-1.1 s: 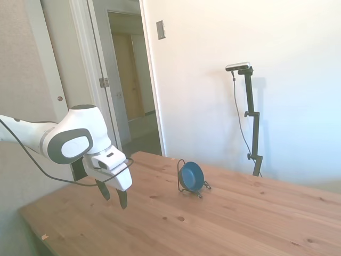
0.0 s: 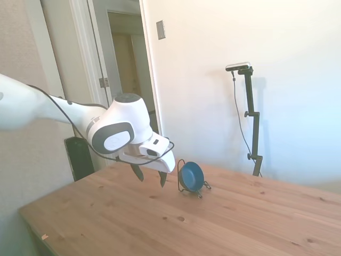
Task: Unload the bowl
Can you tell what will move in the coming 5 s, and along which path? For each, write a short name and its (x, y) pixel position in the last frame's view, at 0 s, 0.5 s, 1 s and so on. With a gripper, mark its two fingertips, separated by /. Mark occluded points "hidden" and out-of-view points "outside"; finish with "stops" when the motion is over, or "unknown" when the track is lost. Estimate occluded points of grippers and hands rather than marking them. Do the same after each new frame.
blue bowl: (191, 177) (191, 177) (191, 177) (191, 177) (191, 177) (191, 177) (191, 177) (191, 177) (192, 175) (192, 172) (180, 172)
gripper: (163, 184)/(144, 179) (179, 176)/(160, 172) (186, 174)/(167, 172) (191, 176)/(171, 173) (191, 174)/(172, 171) (188, 175)/(169, 173) (185, 175)/(169, 173) (184, 176)/(175, 174) (181, 174)/(179, 174) (182, 168)/(182, 168) (160, 166)/(160, 166)

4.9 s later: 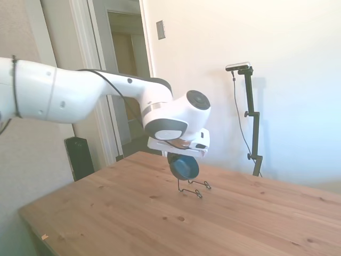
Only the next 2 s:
blue bowl: (184, 166) (163, 195) (159, 213) stops
gripper: (167, 163)/(167, 163) (148, 193)/(148, 193) (144, 211)/(144, 211) (145, 211)/(145, 211) (150, 213)/(141, 212)

